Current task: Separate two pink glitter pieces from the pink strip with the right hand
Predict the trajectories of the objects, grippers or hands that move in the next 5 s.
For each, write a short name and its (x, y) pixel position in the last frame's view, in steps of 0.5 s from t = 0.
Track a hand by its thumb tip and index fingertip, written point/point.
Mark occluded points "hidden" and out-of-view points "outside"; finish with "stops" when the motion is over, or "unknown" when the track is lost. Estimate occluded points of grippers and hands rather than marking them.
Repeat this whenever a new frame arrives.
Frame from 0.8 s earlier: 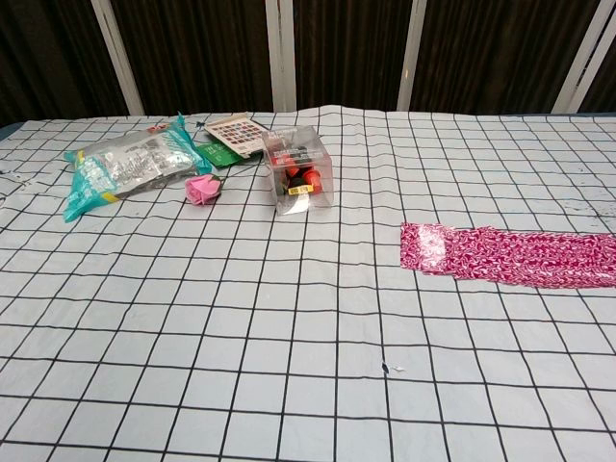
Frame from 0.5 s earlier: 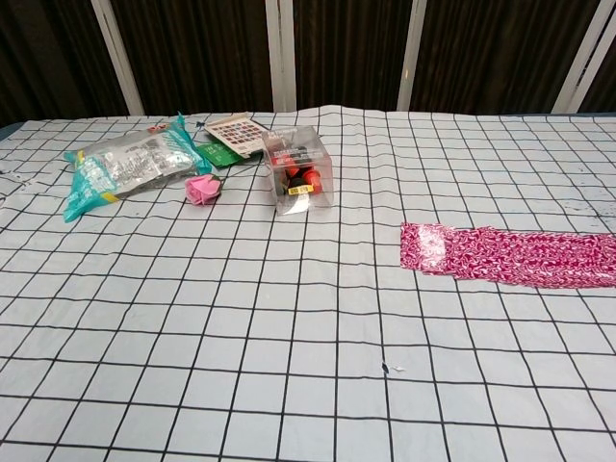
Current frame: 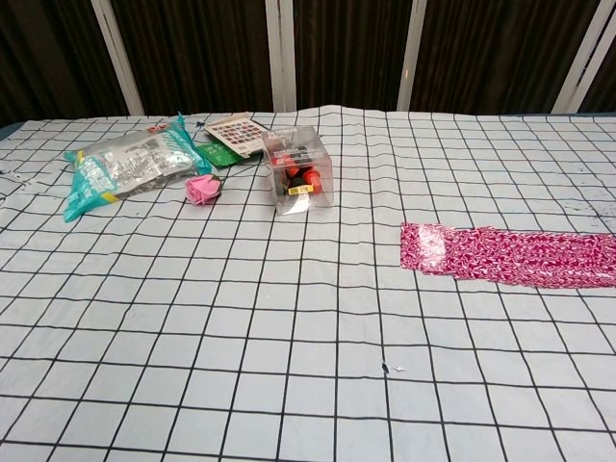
pink patterned card: (423, 246) (423, 246) (423, 246) (423, 246) (423, 246) (417, 249) (405, 251) (371, 257) (362, 261) stops
right robot hand: outside outside (614, 268)/(539, 201) (568, 283)/(441, 218) (530, 284)/(422, 232) (520, 294)/(416, 244) (503, 304)/(404, 255) (465, 313)/(372, 262) (476, 290)/(382, 241) (511, 281)/(415, 235) (526, 289)/(430, 244)

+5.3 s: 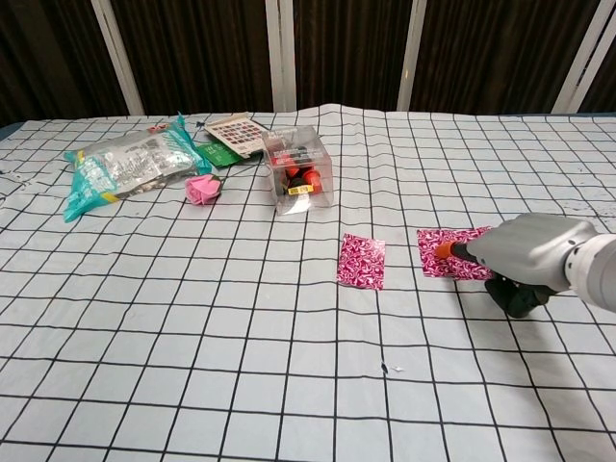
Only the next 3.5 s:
pink patterned card: (443, 253) (448, 268) (449, 283) (449, 283) (445, 283) (445, 296) (457, 331) (464, 345)
right robot hand: (531, 296)/(435, 251) (551, 320)/(442, 268) (579, 357)/(448, 295) (588, 361)/(448, 291) (565, 333)/(443, 272) (557, 346)/(439, 287) (591, 395)/(450, 320) (591, 354)/(442, 274)

